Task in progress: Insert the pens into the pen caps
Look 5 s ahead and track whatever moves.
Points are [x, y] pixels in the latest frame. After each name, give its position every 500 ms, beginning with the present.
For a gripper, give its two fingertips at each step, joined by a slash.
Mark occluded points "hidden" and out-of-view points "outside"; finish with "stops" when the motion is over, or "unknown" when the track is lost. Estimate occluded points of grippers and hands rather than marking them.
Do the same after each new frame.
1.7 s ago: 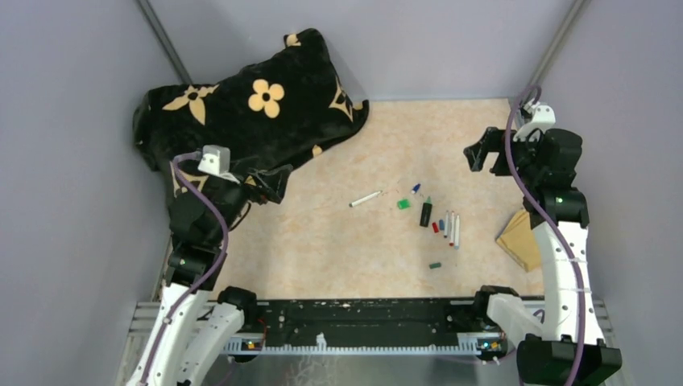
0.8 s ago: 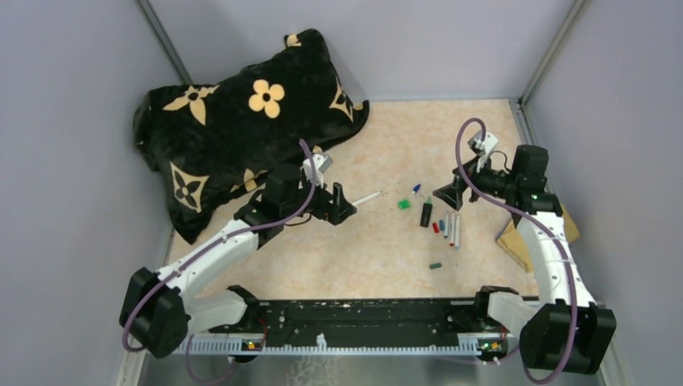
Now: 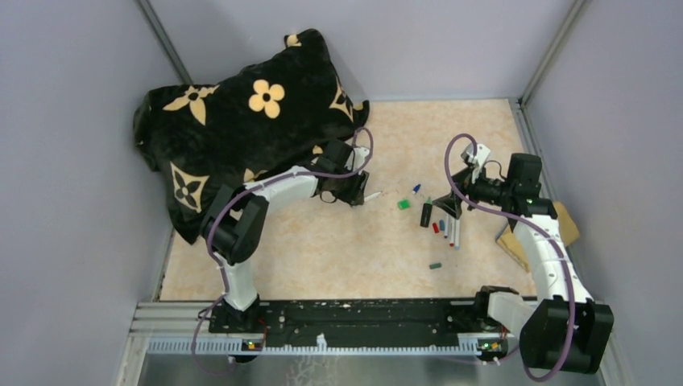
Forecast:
white marker pen: [366, 198] [368, 198] [371, 204] [377, 213] [383, 218] [393, 217] [397, 216] [398, 216] [397, 217] [395, 218] [389, 223]
robot's left gripper: [353, 196]/[363, 202] [358, 198]/[365, 202] [361, 201]/[363, 202] [363, 221]/[363, 221] [380, 227]/[380, 227] [390, 225]/[390, 225] [394, 224]/[394, 224] [395, 221]/[402, 229] [401, 226]/[405, 231] [403, 229]/[403, 230] [386, 236]/[387, 237]
robot's right gripper: [432, 201]/[447, 181] [432, 202]/[446, 182] [432, 203]/[445, 183] [426, 213]/[435, 190] [411, 215]/[414, 202] [397, 219]/[398, 211] [395, 210]/[395, 210] [395, 212]/[395, 211] [394, 211]/[394, 211] [394, 215]/[394, 215] [411, 214]/[415, 195]

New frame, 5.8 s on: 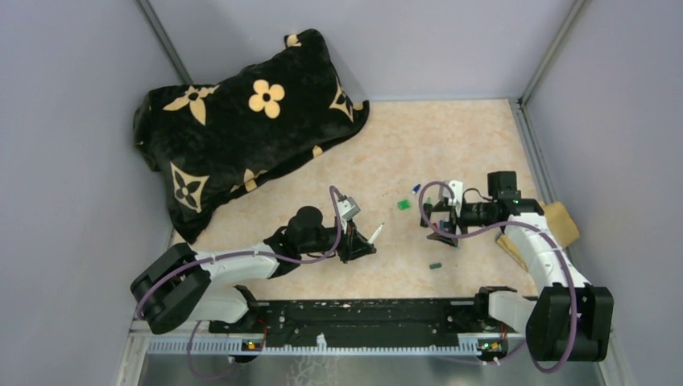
white marker pen: [374, 237] [371, 236] [369, 236] [369, 238] [369, 243] [372, 241] [378, 222] [374, 205] [390, 199] [403, 195] [407, 192]
dark green pen cap: [435, 265] hidden hidden hidden hidden hidden [414, 180] [410, 157] [411, 159] stops
robot's left gripper: [374, 246]/[375, 248] [370, 246]/[372, 248] [370, 244]/[371, 246] [369, 244]/[370, 246] [367, 246]/[368, 248] [374, 257]/[375, 259] [388, 232]/[388, 234] [382, 217]/[382, 218] [409, 208]/[410, 209] [414, 205]/[414, 207] [417, 205]/[417, 207]
robot's right gripper: [426, 236]/[429, 213] [431, 273]/[428, 259] [433, 271]/[431, 263] [433, 272]/[431, 266] [433, 269]/[432, 268] [430, 229]/[430, 228] [408, 177]/[409, 175] [411, 147]/[411, 147] [411, 151]/[411, 151] [411, 154]/[411, 154] [410, 157]/[410, 157]

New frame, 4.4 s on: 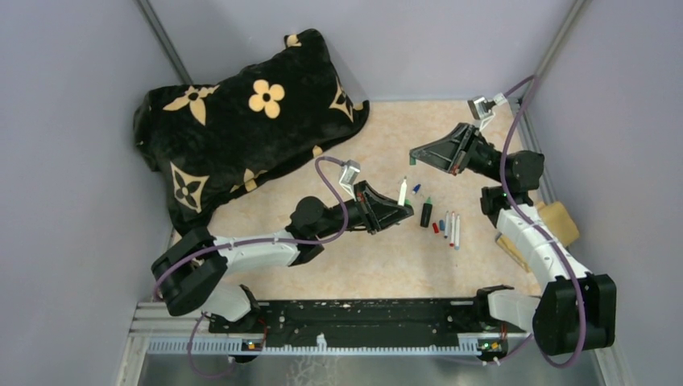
white marker pen: [402, 195] [407, 193] [408, 191] [407, 189] [407, 187] [406, 185] [404, 181] [405, 184] [405, 197] stops
dark green pen cap: [412, 160] [411, 163] [410, 165] [409, 168] [408, 168] [407, 168] [406, 164] [407, 167] [410, 181] stops
robot's left gripper: [412, 208]/[413, 209] [416, 205]/[417, 207] [418, 204]/[418, 206] [417, 202]/[418, 203] [417, 197]/[418, 199] [414, 193]/[416, 194] [412, 187]/[414, 189] [412, 195]/[413, 196] [412, 209]/[413, 212] stops
robot's right gripper: [412, 152]/[412, 152] [411, 156]/[410, 156] [409, 159]/[409, 158] [407, 162]/[407, 162] [406, 164]/[406, 163] [405, 164]/[405, 163] [403, 168]/[404, 166] [409, 177]/[411, 162] [413, 181]/[413, 163] [406, 186]/[406, 176] [404, 185]/[404, 184]

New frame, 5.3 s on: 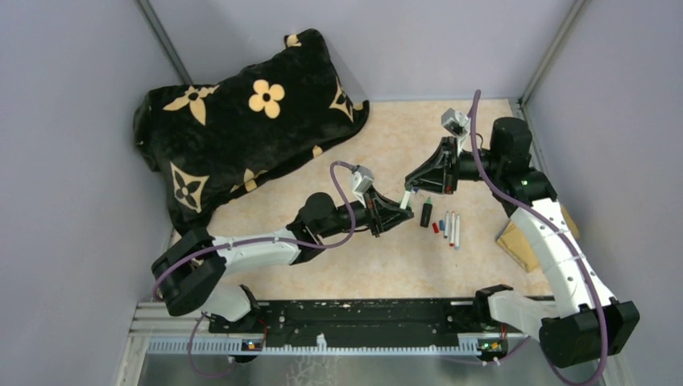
white marker pen: [404, 200] [396, 196] [387, 191] [386, 194] [387, 198] [386, 198] [383, 189] [375, 186] [372, 188] [364, 199] [352, 211]
dark green pen cap: [409, 186] [403, 183] [395, 180] [394, 182] [395, 185] [393, 185] [390, 181] [392, 196] [396, 212] [397, 232] [388, 235]
robot's left gripper: [411, 208]/[412, 210] [399, 204]/[399, 206] [391, 193]/[392, 196] [390, 194]/[390, 197] [392, 205]/[392, 208] [393, 208]/[392, 210] [383, 193]/[383, 195] [388, 163]/[387, 166] [387, 169]/[388, 172] [363, 186]/[364, 188] [341, 199]/[343, 200]
robot's right gripper: [404, 184]/[404, 183] [398, 183]/[398, 182] [391, 181]/[391, 180] [392, 176]/[392, 174] [391, 186]/[391, 185] [389, 187]/[389, 186] [384, 178]/[384, 176] [381, 225]/[381, 224] [392, 215]/[392, 215] [397, 250]/[397, 248] [383, 243]/[384, 237]

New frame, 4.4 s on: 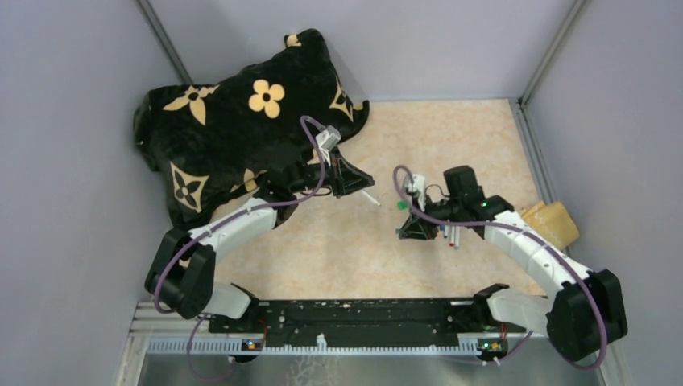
white marker pen: [367, 195] [355, 208] [344, 221] hidden hidden hidden hidden hidden [413, 219] stops
dark green pen cap: [399, 231] [391, 234] [382, 237] hidden hidden hidden hidden hidden [384, 238] stops
robot's left gripper: [372, 177]/[373, 180] [342, 195]/[344, 196] [343, 204]/[345, 204] [371, 212]/[372, 212] [383, 226]/[384, 225] [389, 236]/[390, 235] [392, 242]/[393, 241] [375, 223]/[379, 222] [361, 198]/[363, 223] [387, 199]/[391, 221] [401, 201]/[404, 215]
robot's right gripper: [399, 235]/[399, 234] [386, 247]/[386, 244] [384, 240]/[387, 227] [400, 243]/[392, 225] [387, 247]/[372, 235] [382, 245]/[368, 240] [373, 251]/[373, 251] [374, 261]/[373, 261] [400, 232]/[400, 231] [402, 220]/[402, 219] [399, 222]/[399, 221]

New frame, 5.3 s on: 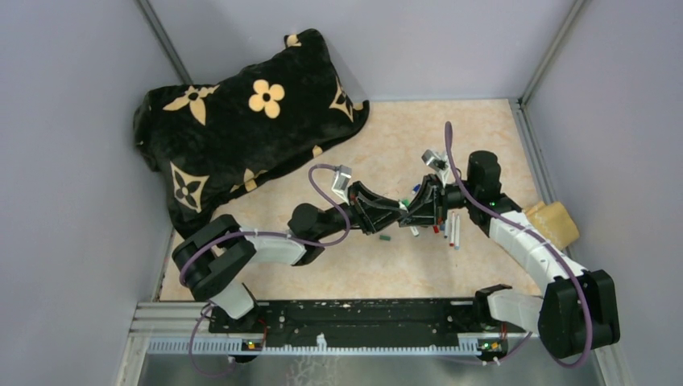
white marker pen: [409, 219] [408, 217] [407, 215] [406, 215] [407, 215] [423, 206] [437, 198] [446, 194] stops
robot's left gripper: [405, 204]/[407, 211] [407, 205]/[407, 206] [402, 199]/[402, 199] [400, 197]/[400, 198] [397, 199]/[397, 199] [389, 200]/[395, 207] [366, 187]/[383, 207] [381, 213]/[395, 230] [389, 227]/[394, 237] [385, 231]/[390, 240] [385, 235]/[386, 238]
robot's right gripper: [398, 223]/[398, 222] [398, 226]/[395, 219] [395, 222]/[393, 216] [392, 220]/[391, 217] [392, 222]/[391, 219] [396, 222]/[395, 221] [427, 204]/[427, 203] [435, 200]/[435, 199] stops

